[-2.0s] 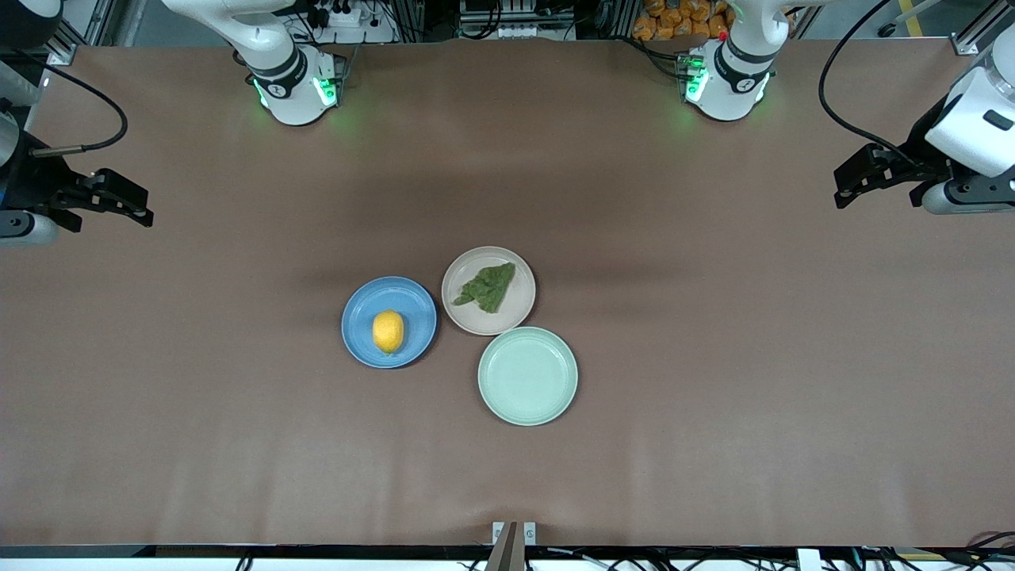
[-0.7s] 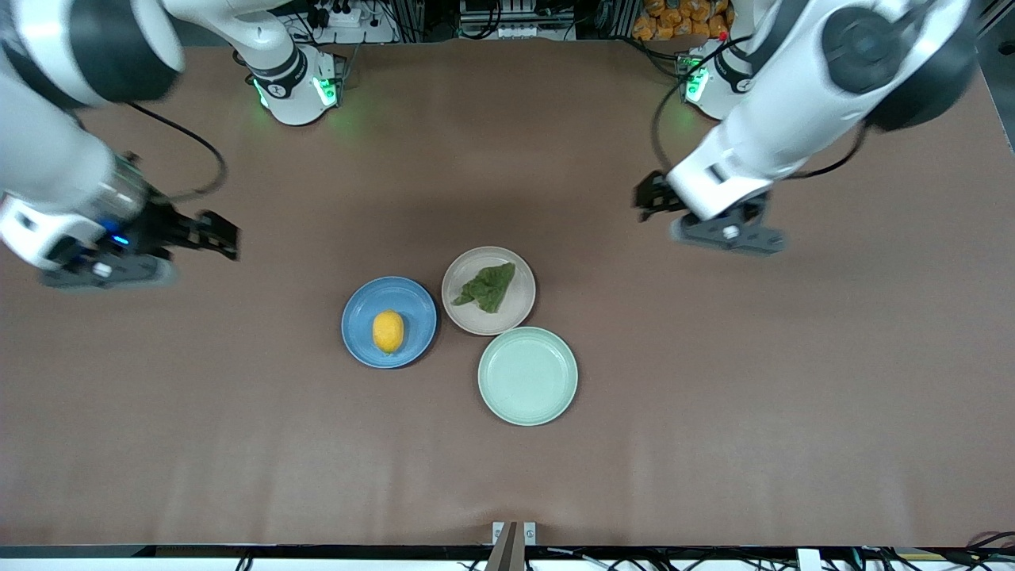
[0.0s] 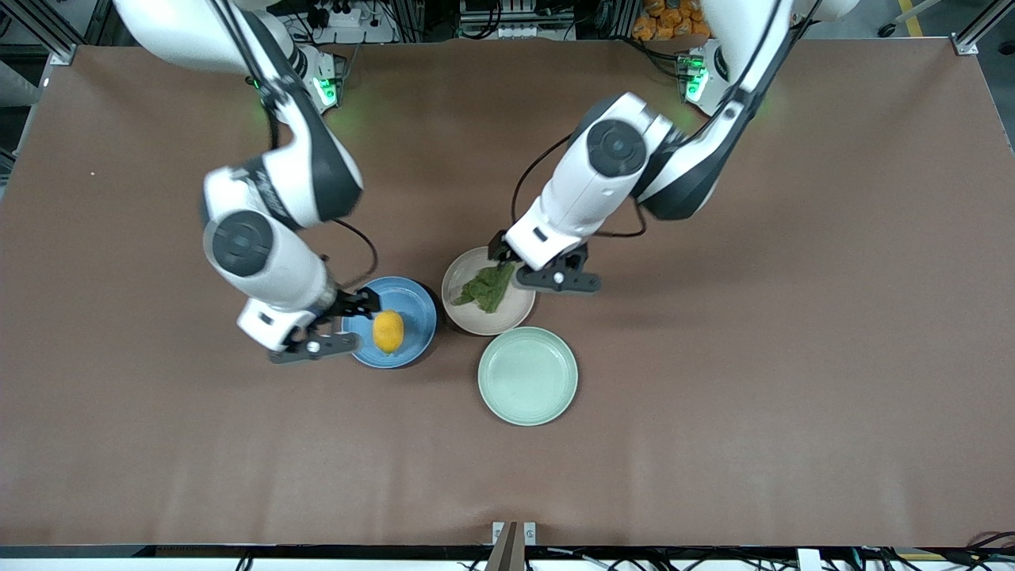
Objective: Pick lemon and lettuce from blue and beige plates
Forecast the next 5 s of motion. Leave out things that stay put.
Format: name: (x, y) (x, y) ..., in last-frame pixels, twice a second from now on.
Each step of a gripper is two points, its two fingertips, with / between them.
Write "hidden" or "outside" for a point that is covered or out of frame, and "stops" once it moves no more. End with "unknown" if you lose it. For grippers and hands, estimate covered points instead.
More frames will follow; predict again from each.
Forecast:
yellow lemon: (389, 332) (389, 332) (389, 332) (386, 331) (364, 329) (325, 323) (261, 311) (246, 300) (249, 298) (258, 292) (259, 295)
green lettuce leaf: (487, 287) (487, 287) (487, 287) (487, 287) (487, 287) (488, 288) (490, 292) (498, 296) (515, 295) (595, 306) (691, 311)
robot's left gripper: (501, 265)/(550, 270) (466, 279)/(511, 285) (459, 283)/(502, 292) (457, 276)/(497, 290) (459, 280)/(494, 300) (465, 282)/(497, 305) (476, 294)/(497, 309) (495, 307)/(496, 308) (513, 301)/(515, 302) (588, 307)/(590, 308) (690, 326)/(692, 326)
robot's right gripper: (314, 323)/(365, 314) (352, 339)/(397, 330) (367, 337)/(410, 329) (366, 334)/(407, 326) (368, 331)/(395, 326) (289, 323)/(318, 315) (242, 308)/(268, 300) (232, 299)/(256, 291) (237, 298)/(260, 289) (224, 306)/(260, 292) (171, 316)/(213, 298)

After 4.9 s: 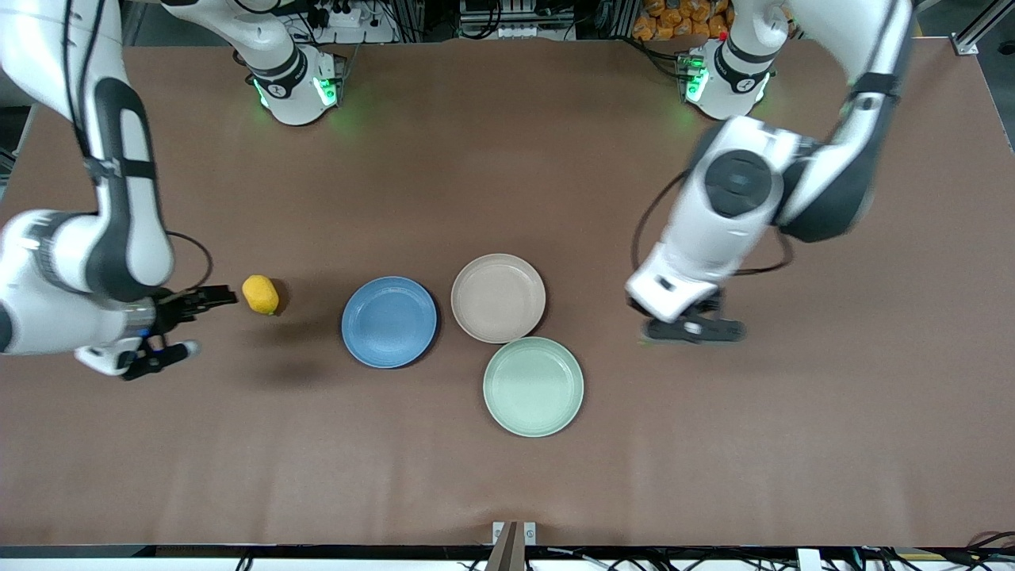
green lettuce leaf: (672, 312) (739, 309) (767, 304) (764, 301) (748, 309) (728, 320) stops
robot's left gripper: (658, 321)/(660, 321) (741, 323)/(743, 323) (768, 318)/(771, 318) (761, 314)/(763, 314) (745, 324)/(762, 321) (774, 330)/(827, 326) (809, 300)/(871, 295) (821, 282)/(886, 276) (833, 248)/(902, 242) (834, 228)/(905, 223) (832, 216)/(904, 215)
robot's right gripper: (193, 314)/(232, 297) (127, 306)/(175, 289) (102, 273)/(158, 258) (65, 241)/(127, 227) (64, 252)/(130, 238) (60, 256)/(129, 242) (60, 259)/(129, 245) (55, 259)/(125, 245) (46, 257)/(117, 245) (42, 255)/(114, 243) (33, 254)/(105, 244)

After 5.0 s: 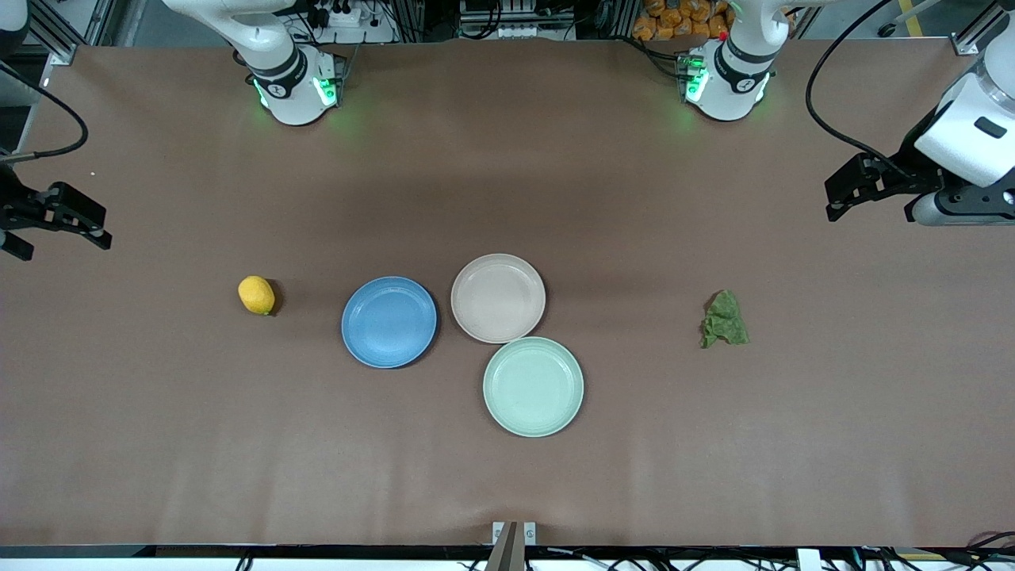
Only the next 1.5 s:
robot's right gripper: (35, 254)/(107, 244) (19, 252)/(92, 244) (15, 247)/(86, 247) (16, 242)/(85, 246)

